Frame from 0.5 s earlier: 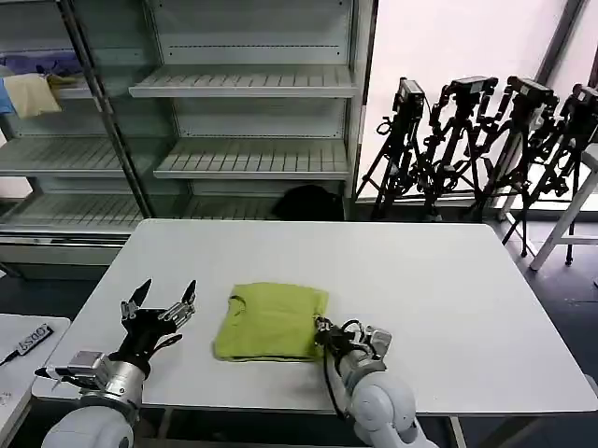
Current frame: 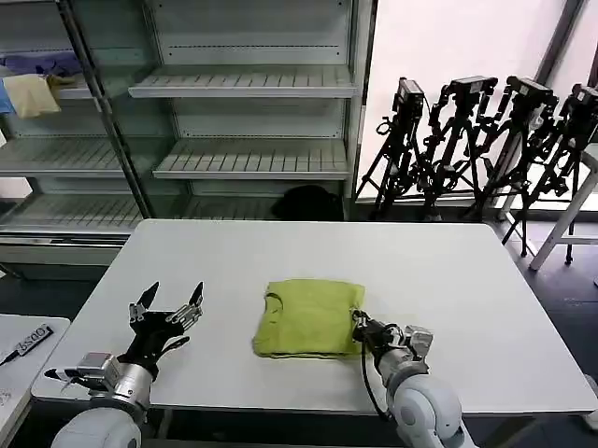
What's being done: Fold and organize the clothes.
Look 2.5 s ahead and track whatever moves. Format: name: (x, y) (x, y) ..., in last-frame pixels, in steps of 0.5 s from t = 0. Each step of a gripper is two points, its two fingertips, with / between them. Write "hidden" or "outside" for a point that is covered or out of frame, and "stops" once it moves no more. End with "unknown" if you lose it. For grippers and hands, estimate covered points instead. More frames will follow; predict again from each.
robot's left gripper: (162, 281)/(199, 281) (162, 285)/(199, 284) (166, 288)/(203, 287) (157, 287)/(194, 286) (156, 289)/(192, 289) (150, 286)/(186, 284)
robot's right gripper: (349, 302)/(354, 303) (350, 301)/(380, 302) (388, 291)/(422, 289) (441, 282)/(478, 277) (458, 284)/(496, 279) (457, 282)/(496, 276)

